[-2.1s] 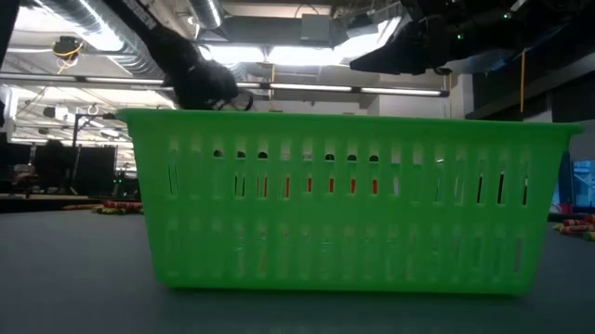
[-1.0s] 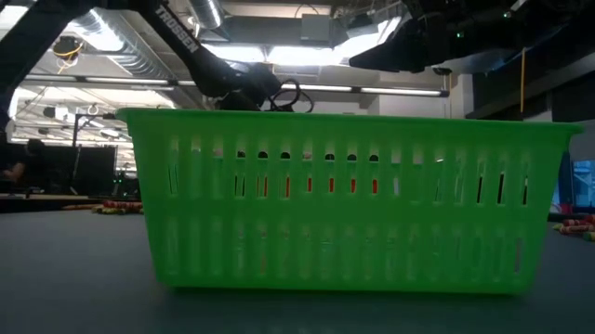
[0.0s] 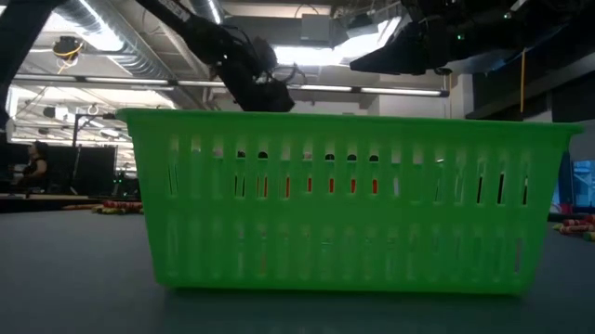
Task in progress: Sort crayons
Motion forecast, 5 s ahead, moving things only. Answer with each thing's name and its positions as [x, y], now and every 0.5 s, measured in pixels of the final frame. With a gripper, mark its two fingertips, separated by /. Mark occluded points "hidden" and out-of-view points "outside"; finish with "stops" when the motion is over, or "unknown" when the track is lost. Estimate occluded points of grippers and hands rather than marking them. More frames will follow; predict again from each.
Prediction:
robot's left gripper: [282, 142]/[286, 142] [255, 123]/[258, 122] [251, 86]/[251, 84] [241, 78]/[241, 75] [243, 75]/[242, 71] [243, 77]/[242, 74] [242, 82]/[242, 79] stops
robot's right gripper: [352, 56]/[350, 58] [352, 66]/[353, 68] [361, 98]/[365, 97] [386, 131]/[390, 128] [391, 160]/[394, 158] [396, 183]/[397, 180] [467, 197]/[464, 195] [479, 212]/[472, 210] [477, 219]/[467, 217] [469, 217]/[467, 217] [436, 191]/[436, 191]

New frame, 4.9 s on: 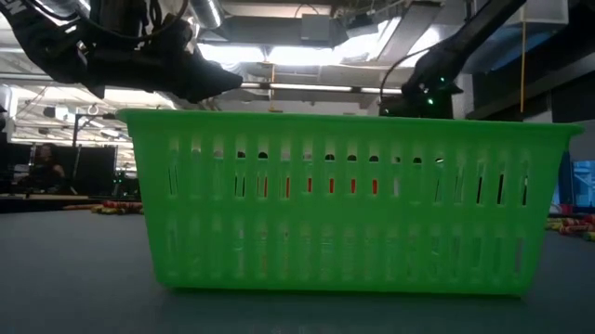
robot's left gripper: [242, 83]/[242, 80] [242, 84]/[242, 81] [242, 82]/[242, 79] [242, 80]/[242, 77] [243, 78]/[242, 75] [243, 78]/[242, 75] [243, 78]/[242, 75] [242, 84]/[243, 82] [243, 106]/[246, 104] [215, 120]/[222, 118] [178, 155]/[188, 154]
robot's right gripper: [444, 198]/[443, 197] [401, 157]/[401, 157] [340, 134]/[340, 134] [328, 164]/[328, 164] [325, 161]/[325, 161] [334, 134]/[335, 134] [375, 117]/[376, 116] [388, 113]/[390, 113] [382, 111]/[383, 111] [383, 105]/[385, 105] [383, 106]/[385, 107]

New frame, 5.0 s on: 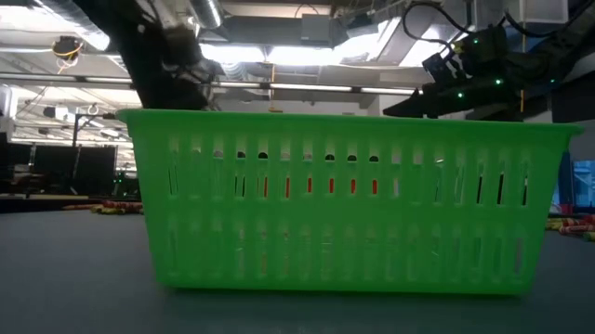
robot's left gripper: [178, 155]/[188, 154] [176, 198]/[185, 197] [182, 205]/[189, 205] [174, 210]/[181, 210] [180, 210]/[181, 210] [193, 192]/[193, 192] [243, 142]/[244, 141] [283, 111]/[283, 111] [302, 145]/[302, 144] [307, 164]/[308, 164] [287, 146]/[291, 145]

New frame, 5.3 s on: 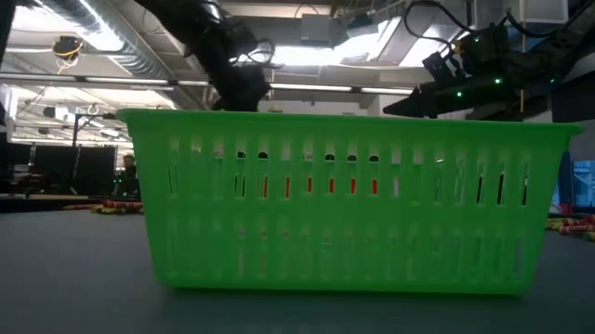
robot's left gripper: [253, 132]/[258, 131] [194, 172]/[201, 172] [183, 189]/[191, 189] [174, 206]/[182, 206] [175, 213]/[178, 213] [208, 187]/[208, 187] [276, 142]/[276, 142] [303, 152]/[303, 152] [299, 167]/[302, 166] [267, 132]/[270, 132] [203, 155]/[207, 156]

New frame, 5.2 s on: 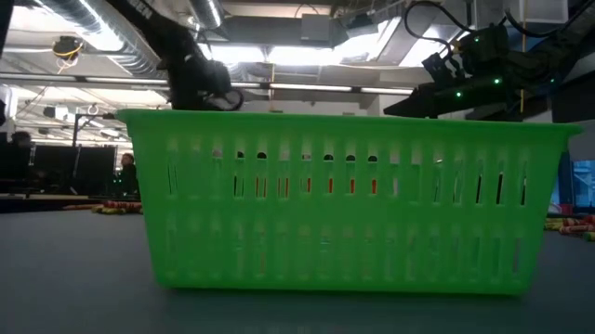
robot's left gripper: [191, 165]/[196, 166] [167, 189]/[173, 189] [162, 204]/[168, 204] [160, 209]/[166, 208] [167, 208]/[168, 208] [177, 205]/[178, 205] [238, 163]/[238, 163] [292, 142]/[292, 142] [314, 167]/[314, 166] [312, 176]/[312, 176] [307, 168]/[311, 169]

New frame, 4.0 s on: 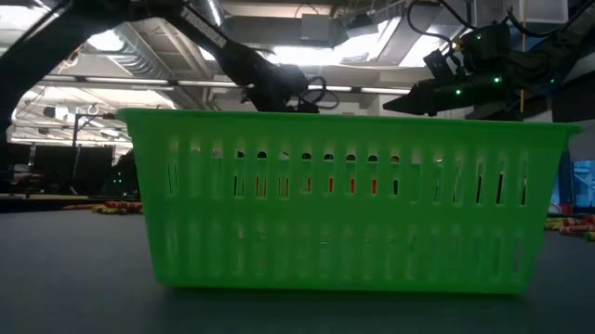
robot's left gripper: [314, 167]/[314, 166] [312, 176]/[312, 176] [307, 168]/[311, 169] [271, 133]/[274, 133] [205, 146]/[210, 147] [167, 190]/[173, 191] [159, 203]/[164, 204] [164, 209]/[169, 210] [167, 207]/[167, 207] [212, 165]/[213, 165] [270, 131]/[271, 131]

